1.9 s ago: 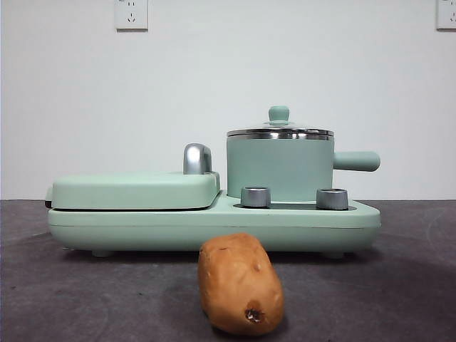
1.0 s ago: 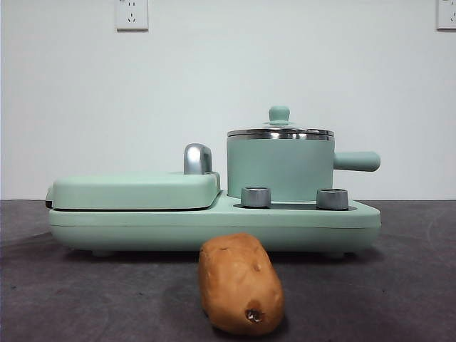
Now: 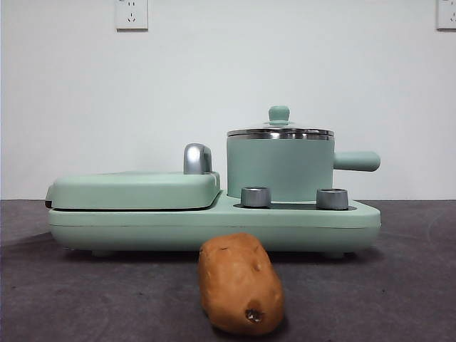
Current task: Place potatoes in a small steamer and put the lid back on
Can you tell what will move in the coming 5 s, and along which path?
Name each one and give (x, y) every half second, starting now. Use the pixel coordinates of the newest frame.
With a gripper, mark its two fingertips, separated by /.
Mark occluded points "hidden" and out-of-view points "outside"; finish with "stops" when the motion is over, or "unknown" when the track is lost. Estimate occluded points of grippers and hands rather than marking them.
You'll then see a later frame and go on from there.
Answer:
glass lid with green knob: (280, 127) (280, 127) (280, 127) (280, 127) (280, 127) (280, 127) (280, 127) (280, 126) (271, 85) (238, 34) (178, 39)
left gripper: outside outside (211, 39)/(248, 2) (247, 81)/(292, 59) (265, 109)/(313, 94) (265, 120)/(314, 108) (268, 122)/(300, 115) (269, 119)/(290, 115) (260, 75)/(282, 71) (227, 19)/(249, 16) (171, 25)/(191, 23)
right gripper: outside outside outside outside outside outside outside outside outside (391, 16)/(428, 28) (230, 105)/(314, 134)

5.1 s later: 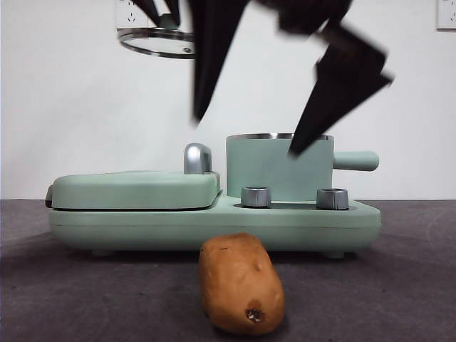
glass lid with green knob: (165, 40) (134, 45) (134, 45) (129, 45) (133, 44) (152, 42) (204, 35) (263, 37) (272, 79) (275, 109) (277, 120)
orange-brown potato: (240, 284) (237, 286) (257, 254) (277, 96) (285, 121) hidden hidden hidden hidden hidden hidden
left gripper: (160, 26)/(179, 25) (126, 32)/(146, 31) (126, 32)/(147, 31) (121, 32)/(142, 31) (125, 31)/(145, 30) (143, 27)/(165, 26) (193, 16)/(216, 15) (251, 12)/(277, 12) (260, 61)/(285, 59) (264, 97)/(287, 95) (267, 110)/(289, 107)
right gripper: (197, 123)/(291, 156) (161, 286)/(271, 280) (224, 276)/(282, 257) (257, 106)/(295, 99) (268, 140)/(301, 135) (290, 106)/(322, 106) (331, 0)/(362, 6) outside outside outside outside

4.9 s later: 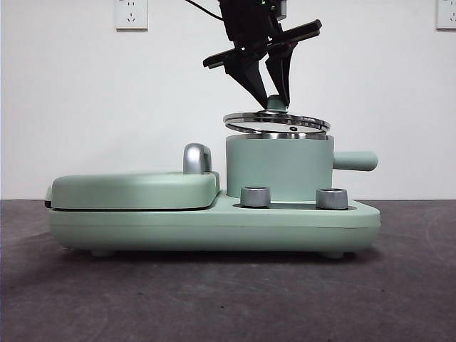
left gripper: (266, 109)/(289, 107) (270, 112)/(292, 109) (268, 116)/(290, 114) (231, 68)/(276, 54) outside outside outside outside outside outside outside

